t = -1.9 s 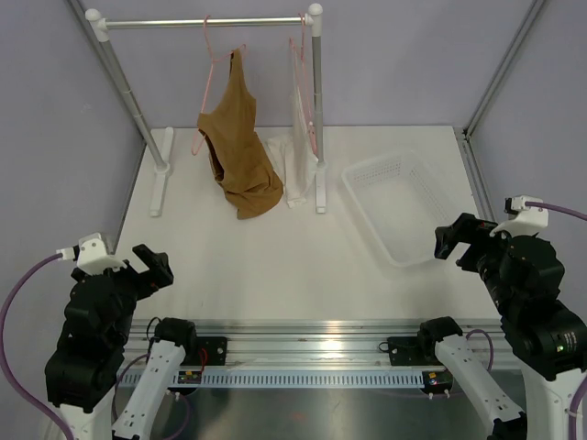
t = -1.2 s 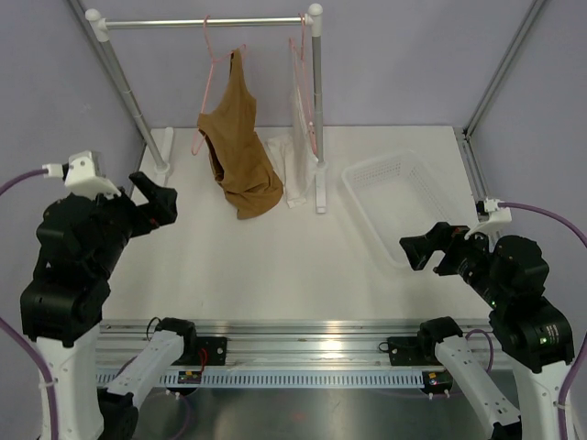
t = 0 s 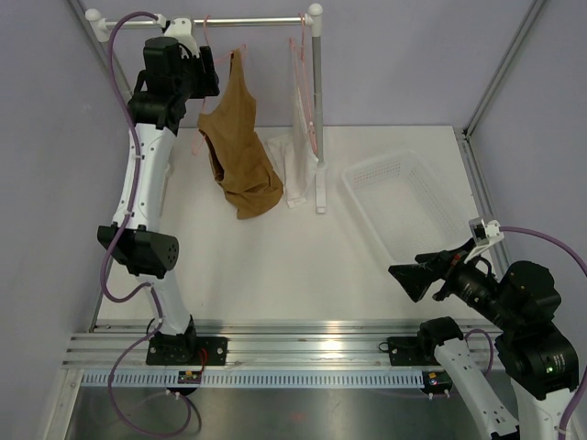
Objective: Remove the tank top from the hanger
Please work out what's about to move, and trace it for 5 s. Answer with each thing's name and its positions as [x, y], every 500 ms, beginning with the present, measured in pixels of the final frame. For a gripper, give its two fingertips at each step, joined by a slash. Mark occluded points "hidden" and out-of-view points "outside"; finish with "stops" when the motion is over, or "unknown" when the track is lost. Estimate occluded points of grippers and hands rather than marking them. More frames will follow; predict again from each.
brown tank top: [239, 149] [239, 149] [238, 147] [227, 147] [221, 234] [234, 258] [237, 258] [237, 258] [240, 257] [253, 259] [269, 263]
pink wire hanger: [216, 87] [216, 87] [211, 82] [183, 84] [191, 200] [236, 263] [241, 265] [244, 265] [244, 265] [255, 229] [225, 169]
robot's left gripper: [194, 79]/[216, 78] [203, 82]/[217, 82] [210, 83]/[211, 83] [185, 81]/[186, 81] [190, 191]/[191, 191] [237, 263]/[237, 263] [248, 264]/[249, 264] [252, 265]/[253, 265] [249, 267]/[250, 267] [252, 261]/[252, 261] [235, 196]/[236, 196]
robot's right gripper: [391, 266]/[416, 255] [391, 265]/[416, 255] [391, 265]/[415, 255] [392, 264]/[417, 253] [368, 238]/[383, 226] [302, 236]/[319, 232] [290, 240]/[305, 238] [280, 236]/[296, 233] [305, 231]/[305, 231] [324, 222]/[324, 222] [315, 233]/[315, 233]

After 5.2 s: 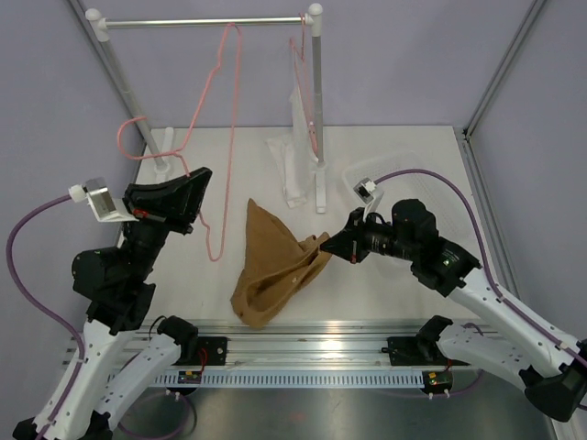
brown tank top: [275, 265] [297, 271] [299, 272] [299, 272] [299, 272] [299, 272] [299, 272] [302, 277] [328, 236] [413, 189] [404, 210]
pink wire hanger: [202, 142] [204, 153] [217, 139] [208, 85] [210, 78] [214, 86] stops
robot's left gripper: [207, 167]/[208, 168] [214, 182]/[215, 182] [215, 129]/[216, 128] [208, 81]/[209, 81] [210, 81]/[212, 80] [187, 89]/[218, 77] [149, 168]/[183, 152] [158, 233]/[193, 222] stops
robot's right gripper: [323, 244]/[323, 244] [311, 249]/[327, 241] [319, 250]/[347, 238] [325, 268]/[351, 256] [317, 272]/[342, 261] [294, 276]/[320, 261] [289, 278]/[313, 263] [304, 263]/[304, 263] [346, 203]/[346, 203] [429, 148]/[430, 148] [390, 167]/[428, 166]

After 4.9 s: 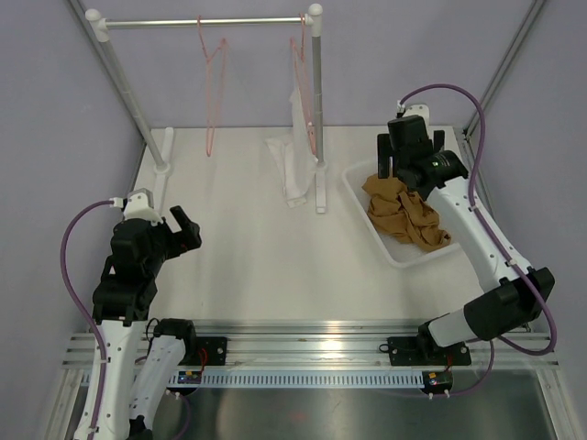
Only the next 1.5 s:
robot's left gripper: [162, 236]/[196, 225] [147, 239]/[183, 226] [139, 251]/[177, 240] [146, 256]/[184, 249]
robot's right gripper: [392, 167]/[429, 166] [410, 186]/[450, 190] [429, 227]/[470, 231] [441, 238]/[484, 242]

